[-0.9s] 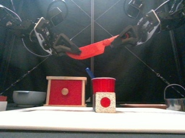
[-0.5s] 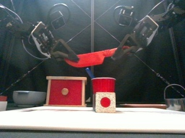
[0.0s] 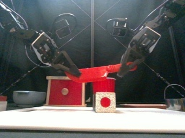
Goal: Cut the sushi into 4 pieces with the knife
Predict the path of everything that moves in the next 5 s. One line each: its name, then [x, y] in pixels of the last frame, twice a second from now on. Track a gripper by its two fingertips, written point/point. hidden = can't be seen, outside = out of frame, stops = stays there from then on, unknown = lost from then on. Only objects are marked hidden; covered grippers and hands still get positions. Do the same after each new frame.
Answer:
red plastic knife: [98, 73] [101, 82] [103, 85] [105, 85] [106, 96] [106, 100] [104, 97] [106, 83] [109, 84] [109, 88] [108, 92]
robot's left gripper: [73, 71]/[72, 70] [75, 78]/[74, 78] [74, 81]/[73, 81] [75, 86]/[75, 86] [73, 93]/[72, 93] [71, 102]/[70, 102] [75, 97]/[75, 97] [76, 75]/[75, 74] [75, 81]/[74, 81] [75, 83]/[74, 83] [73, 88]/[71, 88]
robot's right gripper: [124, 70]/[124, 71] [129, 81]/[128, 82] [130, 85]/[129, 86] [132, 87]/[131, 88] [135, 94]/[134, 94] [137, 102]/[136, 103] [132, 98]/[131, 98] [134, 77]/[133, 78] [139, 85]/[138, 86] [140, 87]/[139, 87] [141, 92]/[140, 93]

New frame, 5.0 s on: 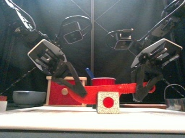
red plastic knife: [108, 92] [111, 101] [109, 99] [109, 89] [108, 78] [110, 80] [112, 82] [113, 86] [114, 97] [113, 100] [109, 94]
robot's left gripper: [73, 88]/[71, 88] [71, 104]/[70, 104] [76, 100]/[76, 100] [78, 88]/[77, 88] [76, 74]/[75, 73] [75, 74]/[73, 74] [74, 77]/[73, 76] [71, 88]/[70, 88] [69, 106]/[68, 106] [77, 100]/[76, 100] [77, 93]/[74, 93]
robot's right gripper: [141, 92]/[140, 93] [145, 103]/[143, 103] [139, 100]/[138, 100] [137, 85]/[136, 86] [142, 78]/[140, 79] [143, 79]/[142, 80] [146, 86]/[144, 87] [147, 91]/[145, 92] [151, 104]/[150, 105] [144, 100]/[143, 100] [140, 93]/[140, 94]

